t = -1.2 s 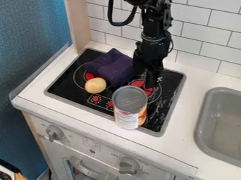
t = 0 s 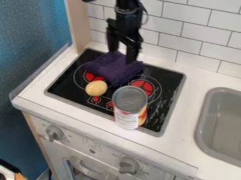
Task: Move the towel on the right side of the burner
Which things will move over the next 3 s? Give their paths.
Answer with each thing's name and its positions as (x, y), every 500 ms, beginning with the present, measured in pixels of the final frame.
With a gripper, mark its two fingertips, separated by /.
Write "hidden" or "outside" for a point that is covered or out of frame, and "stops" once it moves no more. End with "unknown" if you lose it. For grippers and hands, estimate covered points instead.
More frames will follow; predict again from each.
purple folded towel: (114, 67) (114, 67) (114, 67) (128, 68) (148, 73) (173, 82) (177, 84)
black robot gripper: (113, 51)/(129, 63) (96, 59)/(113, 68) (95, 63)/(113, 73) (112, 64)/(130, 75) (133, 68)/(150, 79) (155, 74)/(172, 87) (160, 75)/(175, 89)

